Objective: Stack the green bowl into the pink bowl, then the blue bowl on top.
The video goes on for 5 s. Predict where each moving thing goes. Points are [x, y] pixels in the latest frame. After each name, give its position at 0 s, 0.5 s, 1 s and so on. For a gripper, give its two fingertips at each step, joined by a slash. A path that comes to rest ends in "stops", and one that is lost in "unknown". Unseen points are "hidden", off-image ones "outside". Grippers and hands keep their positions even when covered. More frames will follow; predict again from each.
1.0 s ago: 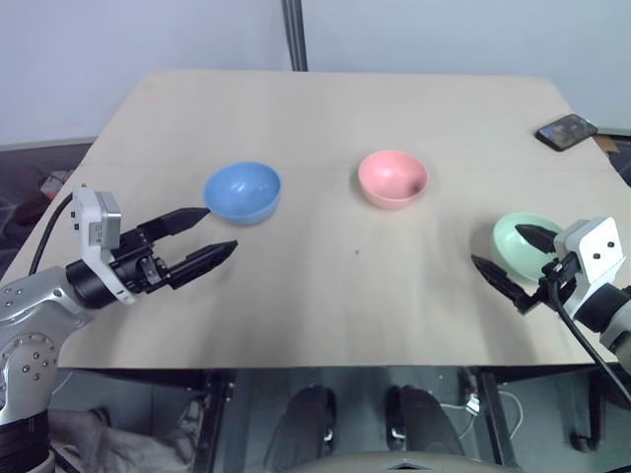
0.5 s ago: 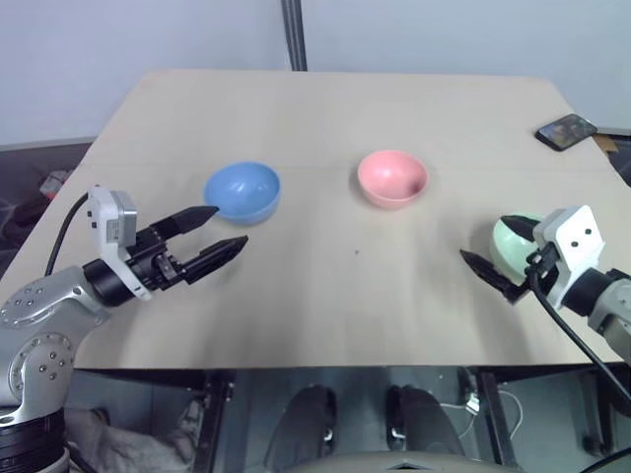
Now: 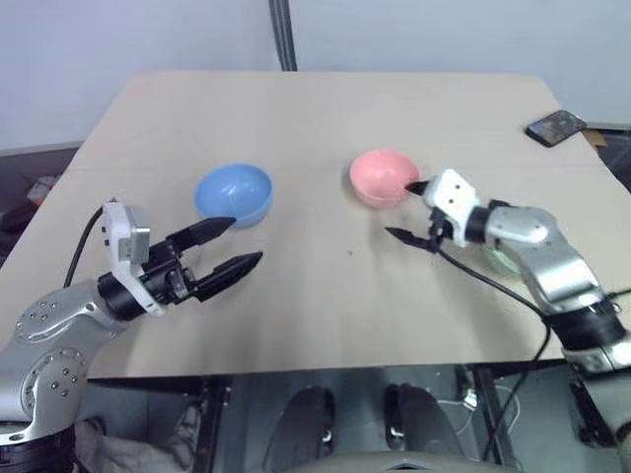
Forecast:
pink bowl: [385, 178] [385, 177] [381, 204] [376, 230] [374, 246] stops
green bowl: [522, 245] [532, 242] [532, 244] [532, 245] [530, 239] [531, 225] [367, 218] [376, 238] stops
blue bowl: [234, 195] [234, 195] [236, 194] [238, 194] [240, 193] [240, 193] [240, 193] [243, 191] [236, 192] [306, 179] [364, 185]
left gripper: [237, 219]/[263, 253] [230, 242]/[260, 280] [254, 248]/[275, 294] [278, 254]/[290, 308] [297, 254]/[302, 312] [298, 250]/[305, 305] [265, 208]/[290, 242] [209, 189]/[252, 217] [250, 204]/[275, 232] [313, 203]/[330, 222] [362, 215]/[373, 230]
right gripper: [404, 187]/[385, 228] [376, 196]/[372, 208] [417, 205]/[405, 222] [458, 214]/[439, 236] [501, 224]/[477, 241] [494, 232]/[484, 236] [358, 244]/[348, 259] [363, 194]/[348, 242] [394, 177]/[370, 218] [431, 175]/[400, 209] [483, 193]/[446, 221]

